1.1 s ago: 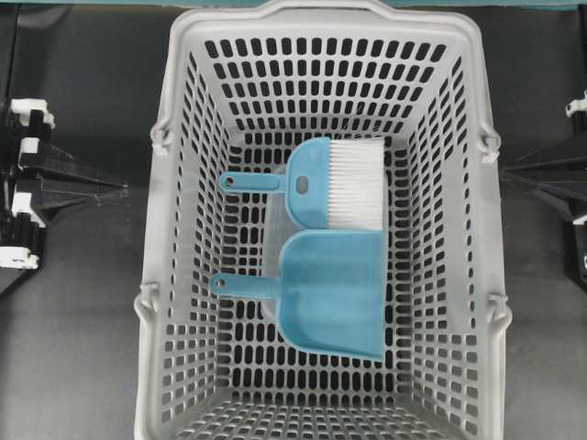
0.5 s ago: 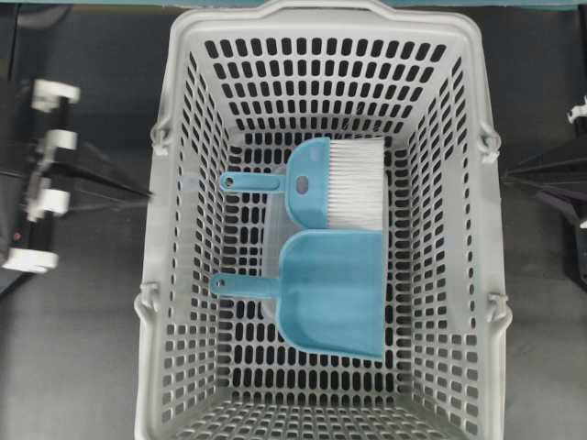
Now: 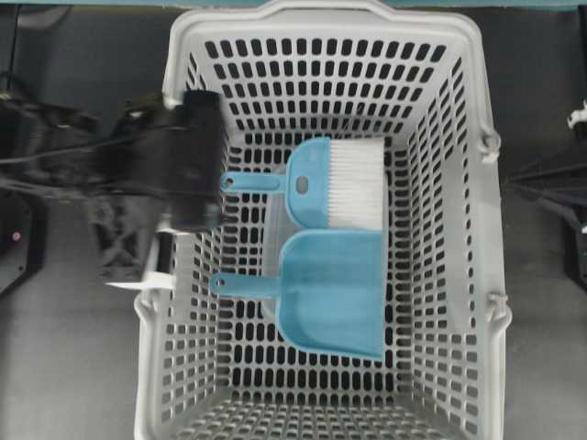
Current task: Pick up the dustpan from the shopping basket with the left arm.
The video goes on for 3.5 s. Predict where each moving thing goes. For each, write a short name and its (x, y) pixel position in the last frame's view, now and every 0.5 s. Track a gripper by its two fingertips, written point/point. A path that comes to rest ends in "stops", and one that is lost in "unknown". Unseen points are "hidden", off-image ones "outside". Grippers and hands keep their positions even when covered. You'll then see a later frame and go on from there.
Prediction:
blue dustpan: (317, 291) (317, 291) (317, 291) (317, 291) (322, 291) (329, 281) (333, 260) (338, 238)
robot's left gripper: (244, 216)/(243, 224) (287, 223)/(276, 300) (286, 243)/(281, 313) (273, 257)/(265, 323) (269, 278)/(266, 303) (273, 260)/(269, 291) (251, 201)/(249, 236) (258, 207)/(255, 241)
robot's right gripper: (520, 198)/(518, 183) (523, 200)/(521, 186) (524, 204)/(522, 190) (525, 205)/(523, 191) (526, 209)/(523, 195) (528, 210)/(526, 196) (536, 210)/(534, 195) (539, 212)/(536, 198)

